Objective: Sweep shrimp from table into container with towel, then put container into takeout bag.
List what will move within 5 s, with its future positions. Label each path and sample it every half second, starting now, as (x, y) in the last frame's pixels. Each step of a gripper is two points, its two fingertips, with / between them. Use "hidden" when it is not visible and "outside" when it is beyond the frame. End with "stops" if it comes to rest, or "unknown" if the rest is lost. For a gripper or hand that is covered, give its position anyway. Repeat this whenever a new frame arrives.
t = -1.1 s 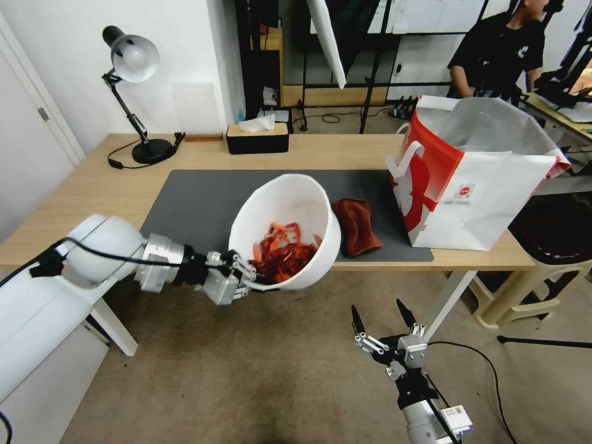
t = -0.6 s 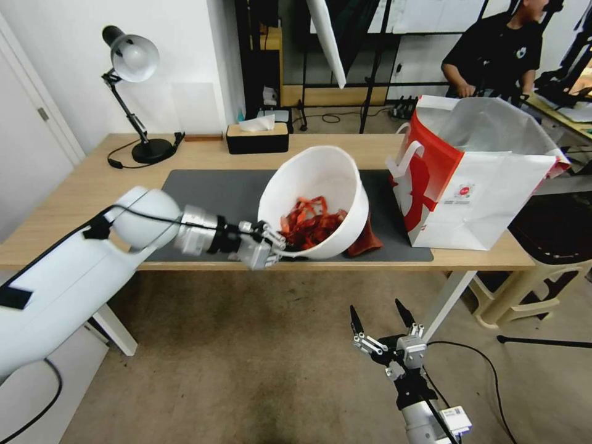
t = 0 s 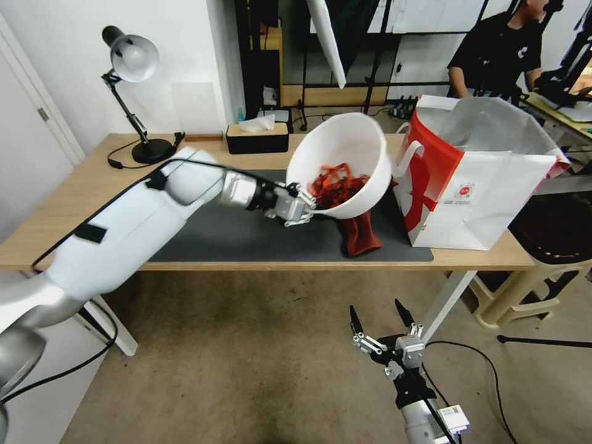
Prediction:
white plastic container with shrimp: (339, 166) (369, 124) (405, 85) (450, 69) (491, 65) (498, 80) (485, 133) (470, 175) stops
robot's left gripper: (325, 226)/(325, 226) (368, 172)/(368, 172) (378, 151)/(378, 151) (411, 134)/(410, 134) (471, 133)/(471, 134) (479, 141)/(479, 141) (481, 128)/(471, 150) (485, 109)/(465, 159) (434, 82)/(473, 111) (327, 144)/(369, 154) (234, 206)/(276, 215)

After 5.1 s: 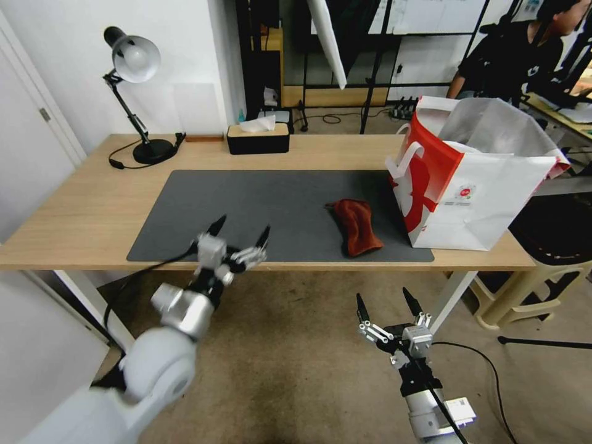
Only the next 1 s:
robot's left gripper: (224, 223)/(265, 233) (221, 260)/(262, 272) (202, 279)/(244, 286)
robot's right gripper: (405, 289)/(360, 295) (425, 287)/(377, 288) (425, 290)/(378, 290)

